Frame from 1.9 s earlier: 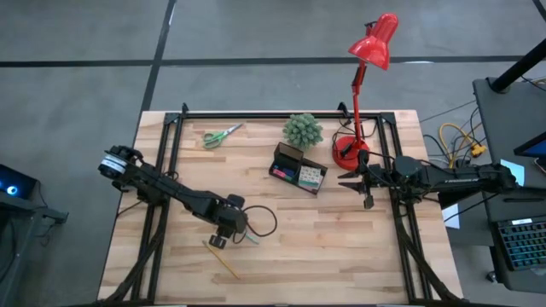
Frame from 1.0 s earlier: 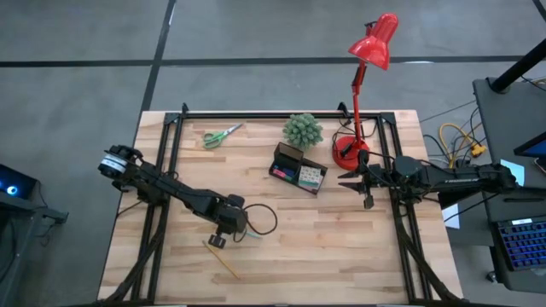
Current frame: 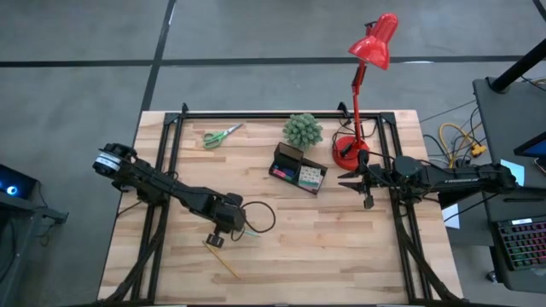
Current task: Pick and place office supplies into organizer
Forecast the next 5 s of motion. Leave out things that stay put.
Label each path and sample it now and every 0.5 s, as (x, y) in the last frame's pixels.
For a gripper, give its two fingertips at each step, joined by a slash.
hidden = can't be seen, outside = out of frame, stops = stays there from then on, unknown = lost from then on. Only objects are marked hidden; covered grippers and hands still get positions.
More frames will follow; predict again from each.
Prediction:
teal pen: (245, 232) (245, 232) (247, 230) (259, 224) (267, 221) (270, 221) (272, 224) (270, 231) (266, 240) (264, 246) (267, 240)
robot's left gripper: (235, 228)/(235, 228) (235, 228)/(235, 228) (238, 228)/(238, 228) (249, 221)/(248, 221) (259, 218)/(259, 218) (267, 217)/(267, 218) (268, 218)/(268, 218) (266, 229)/(265, 230) (262, 239)/(261, 240) (259, 243)/(259, 244) (263, 235)/(263, 236)

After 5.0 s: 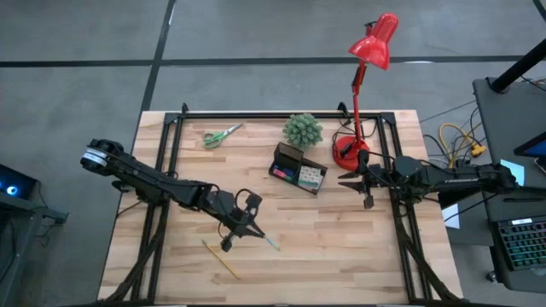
teal pen: (267, 240) (273, 222) (277, 207) (278, 198) (277, 195) (276, 195) (274, 191) (273, 186) (273, 181) (273, 179) (272, 166)
robot's left gripper: (263, 235)/(263, 236) (270, 214)/(270, 214) (269, 199)/(269, 199) (271, 196)/(271, 197) (276, 193)/(276, 194) (274, 194)/(274, 194) (271, 191)/(271, 192) (272, 187)/(272, 188) (273, 181)/(273, 181) (273, 180)/(273, 180) (271, 164)/(271, 165)

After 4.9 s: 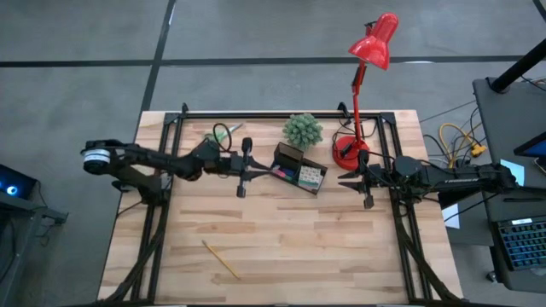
teal pen: (272, 170) (270, 150) (268, 132) (270, 126) (276, 126) (284, 130) (285, 133) (286, 135) (286, 137) stops
robot's left gripper: (272, 169)/(272, 170) (269, 150)/(269, 150) (266, 133)/(266, 134) (268, 124)/(269, 124) (274, 126)/(274, 127) (284, 131)/(284, 131) (284, 133)/(284, 133) (285, 137)/(285, 137) stops

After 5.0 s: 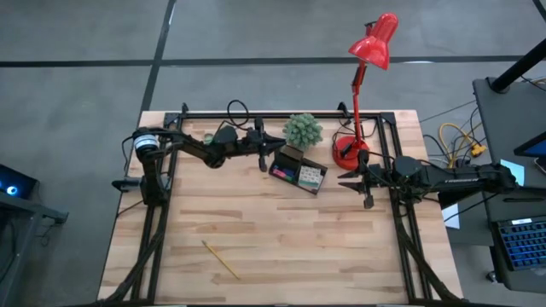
teal pen: (288, 141) (294, 141) (300, 142) (299, 145) (297, 146) (295, 146) (294, 147) (293, 147) (294, 149) (295, 152) (296, 153)
robot's left gripper: (286, 140)/(286, 141) (291, 136)/(291, 137) (300, 141)/(300, 141) (298, 145)/(299, 145) (297, 147)/(297, 147) (295, 146)/(295, 147) (292, 148)/(292, 148) stops

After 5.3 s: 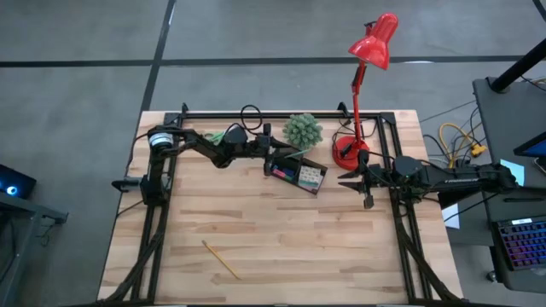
robot's left gripper: (292, 146)/(292, 151) (293, 152)/(292, 157) (289, 165)/(288, 171) (280, 179)/(278, 185) (268, 194)/(266, 200) (257, 218)/(254, 224) (253, 226)/(251, 232) (243, 226)/(242, 232) (247, 227)/(244, 233) (229, 247)/(226, 253) (217, 261)/(214, 267)

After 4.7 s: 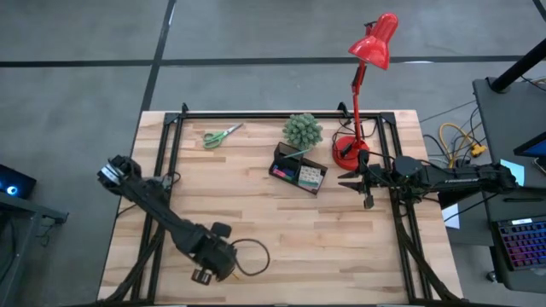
yellow pencil: (221, 259) hidden hidden hidden hidden hidden hidden hidden (264, 226) (279, 210) (291, 196)
robot's left gripper: (221, 256)/(218, 262) (217, 259)/(213, 264) (219, 254)/(216, 259) (219, 255)/(215, 260) (220, 255)/(216, 261) (219, 255)/(218, 257) (219, 253)/(218, 254) (230, 242)/(230, 243) (254, 226)/(254, 226) (285, 203)/(285, 203) (294, 193)/(294, 194)

